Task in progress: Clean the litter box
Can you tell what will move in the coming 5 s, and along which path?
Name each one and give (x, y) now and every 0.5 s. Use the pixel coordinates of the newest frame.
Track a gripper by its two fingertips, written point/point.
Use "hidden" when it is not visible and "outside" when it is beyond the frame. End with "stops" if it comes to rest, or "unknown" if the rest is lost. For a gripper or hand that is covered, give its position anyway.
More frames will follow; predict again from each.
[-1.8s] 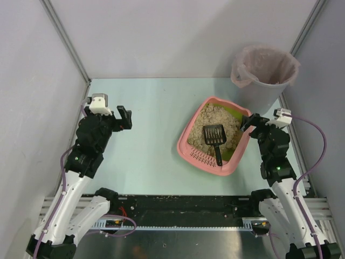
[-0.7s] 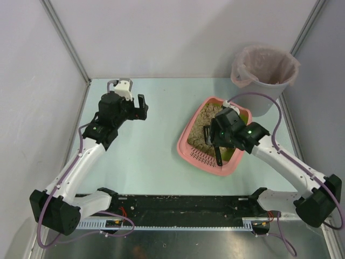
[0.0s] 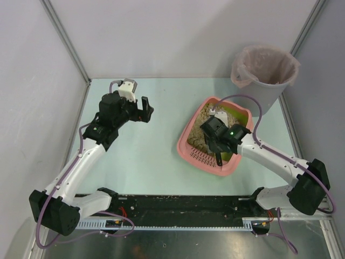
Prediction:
black slotted litter scoop: (215, 139) (215, 139) (212, 138) (210, 140) (209, 145) (209, 146) (209, 146) (212, 141) (214, 140) (210, 141) (211, 143)
robot's left gripper: (135, 104)/(153, 109) (137, 104)/(154, 109) (139, 105)/(156, 111) (140, 105)/(158, 111) (140, 105)/(158, 111) (141, 105)/(158, 111) (141, 105)/(159, 112) (141, 105)/(159, 112) (144, 106)/(161, 113) stops
robot's right gripper: (212, 148)/(222, 147) (216, 153)/(220, 152) (213, 149)/(216, 149) (211, 156)/(214, 156) (208, 157)/(221, 158) (209, 163)/(220, 163) (208, 164)/(216, 165) (213, 162)/(216, 162) (217, 144)/(220, 145) (215, 147)/(218, 147) (215, 145)/(219, 145)

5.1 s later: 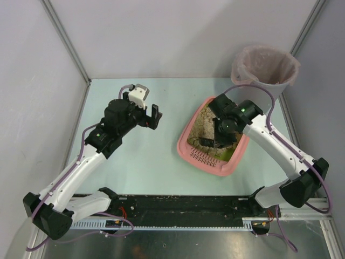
black slotted litter scoop: (211, 144) (212, 147) (213, 148) (213, 147) (213, 147) (213, 148) (213, 146) (213, 142) (213, 138) stops
robot's right gripper: (217, 147)/(220, 147) (219, 152)/(223, 152) (219, 158)/(222, 158) (216, 160)/(220, 160) (209, 150)/(220, 150) (213, 149)/(222, 150) (212, 153)/(219, 153) (211, 151)/(216, 151) (211, 149)/(215, 149) (211, 144)/(215, 144) (213, 147)/(217, 147)

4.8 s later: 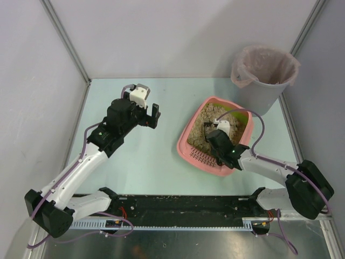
black slotted litter scoop: (215, 137) (217, 138) (217, 139) (219, 137) (219, 138) (215, 142) (216, 141) (221, 139) (224, 130) (227, 122) (233, 104)
robot's right gripper: (213, 147)/(217, 147) (215, 148)/(219, 148) (217, 150)/(221, 149) (216, 150)/(221, 149) (220, 150)/(224, 149) (223, 148)/(227, 147) (222, 148)/(226, 147) (222, 150)/(226, 149) (225, 140)/(230, 140) (228, 133)/(233, 132) (231, 117)/(236, 117)

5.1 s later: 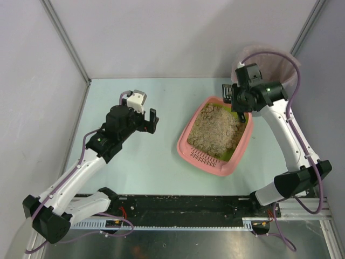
black slotted litter scoop: (234, 98) (249, 74) (256, 62) (254, 58) (259, 56) (263, 54) (265, 52) (267, 55) (270, 56) (271, 55) (272, 55)
robot's right gripper: (233, 110)/(238, 110) (246, 85)/(251, 86) (252, 74)/(256, 76) (247, 68)/(250, 71) (252, 65)/(253, 68) (256, 59)/(255, 62) (258, 55)/(256, 59) (259, 57)/(257, 60) (261, 58)/(258, 61) (262, 58)/(259, 61) (265, 54)/(262, 57)

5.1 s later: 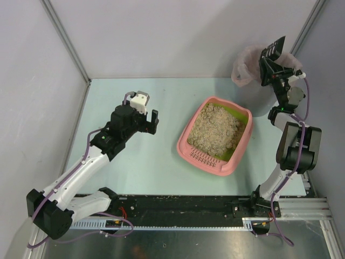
black slotted litter scoop: (273, 54) (277, 59) (275, 54) (244, 77) (218, 103) (218, 136) (214, 144) (212, 140) (210, 143) (208, 147) (205, 141)
robot's left gripper: (140, 113)/(158, 120) (140, 113)/(158, 120) (140, 113)/(158, 120) (143, 107)/(162, 114) (152, 99)/(170, 105) (150, 104)/(168, 111) (163, 111)/(179, 120) (173, 121)/(186, 130) (178, 131)/(188, 137) (181, 136)/(188, 140) (184, 137)/(188, 140)
robot's right gripper: (265, 57)/(261, 60) (269, 61)/(266, 63) (266, 57)/(263, 60) (225, 79)/(229, 80) (215, 116)/(220, 116) (219, 147)/(224, 147) (218, 153)/(222, 152) (218, 148)/(222, 147) (216, 152)/(220, 150) (215, 155)/(218, 154) (211, 152)/(215, 151)

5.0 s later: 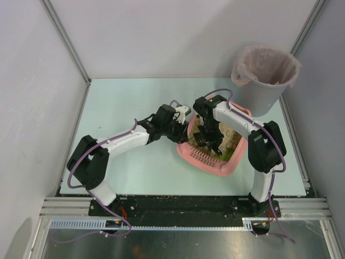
black slotted litter scoop: (205, 141) (204, 138) (208, 141) (212, 144) (213, 146) (213, 148) (213, 148) (216, 149) (217, 149) (219, 147) (218, 147)
robot's left gripper: (184, 137)/(188, 140) (184, 138)/(188, 140) (184, 137)/(189, 140) (182, 132)/(192, 139) (181, 130)/(192, 136) (181, 129)/(193, 137) (182, 130)/(194, 139) (187, 129)/(198, 142) (205, 135)/(211, 151) (215, 142)/(218, 154) (218, 153)/(218, 153)
robot's right gripper: (211, 151)/(215, 150) (208, 148)/(212, 147) (209, 144)/(213, 144) (215, 157)/(219, 157) (213, 156)/(226, 155) (207, 159)/(220, 159) (214, 165)/(222, 165) (220, 164)/(224, 164) (223, 158)/(227, 158) (224, 157)/(228, 156) (224, 155)/(229, 154)

